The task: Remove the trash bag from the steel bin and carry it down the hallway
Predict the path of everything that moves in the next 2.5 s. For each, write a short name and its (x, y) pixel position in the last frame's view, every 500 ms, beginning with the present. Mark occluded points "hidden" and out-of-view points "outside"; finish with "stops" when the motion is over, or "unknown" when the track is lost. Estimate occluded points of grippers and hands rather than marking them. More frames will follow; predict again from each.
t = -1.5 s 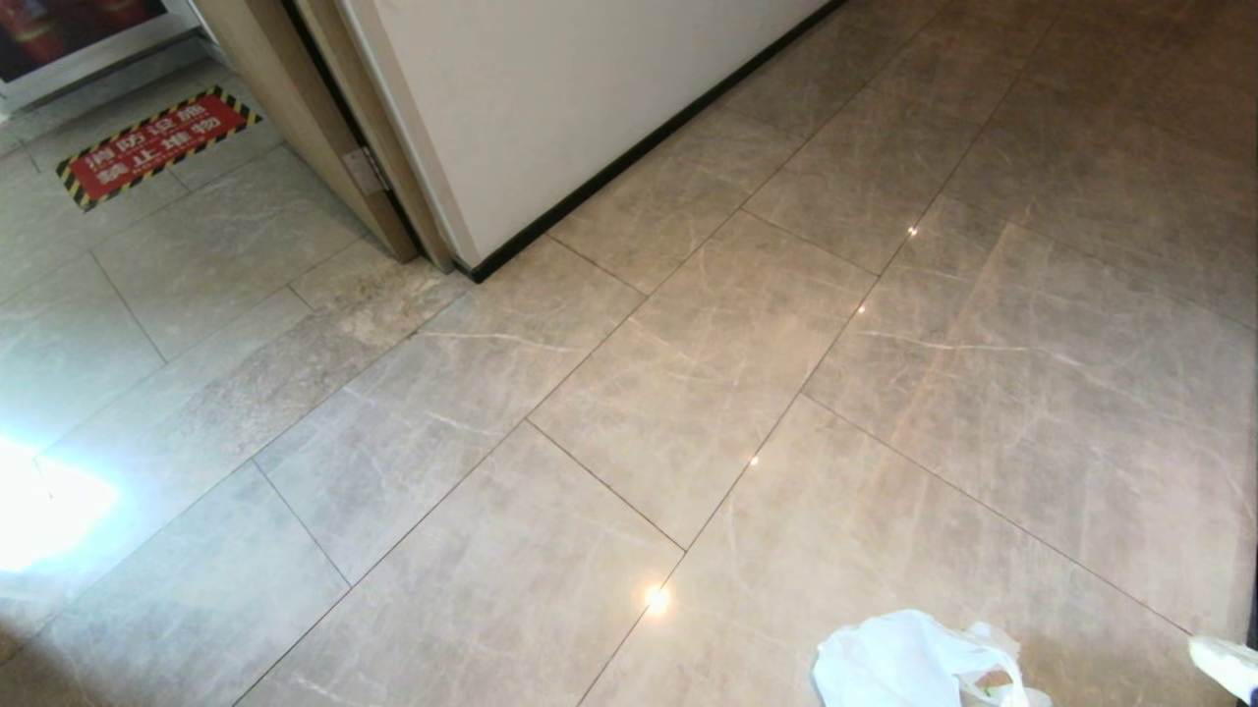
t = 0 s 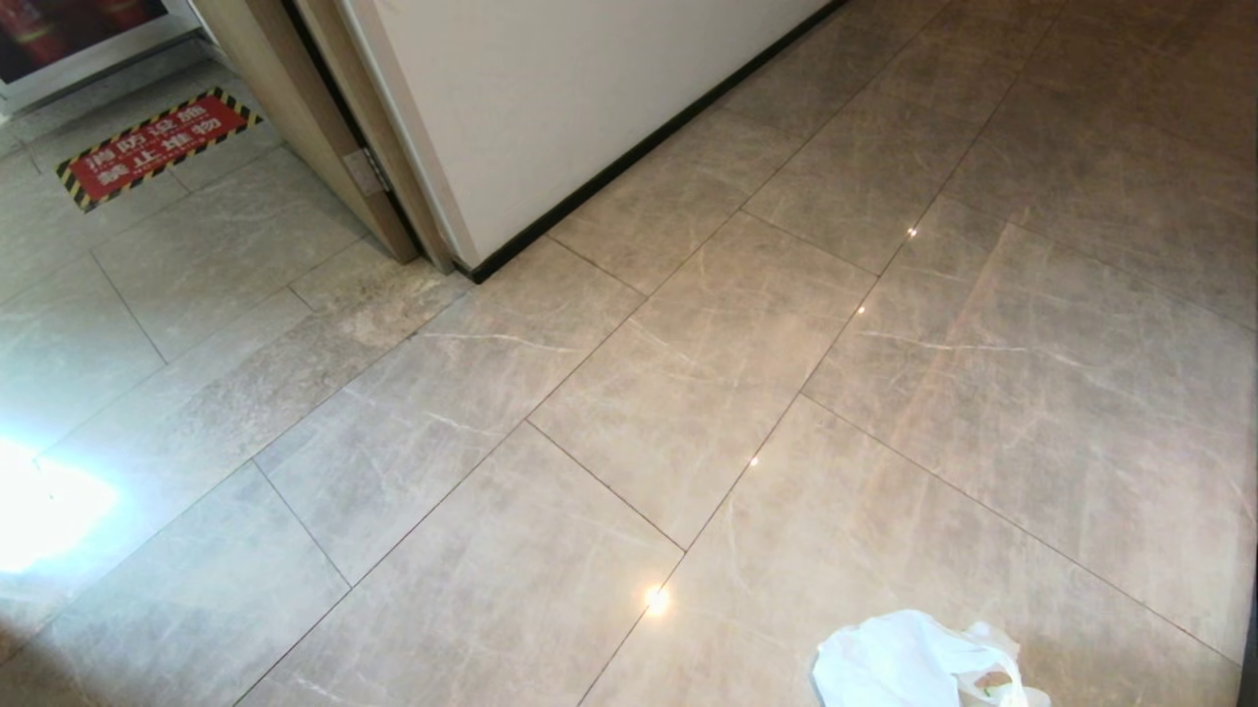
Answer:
white plastic trash bag: (920, 670) (915, 676) (911, 682) (910, 689) (918, 695) (924, 697)

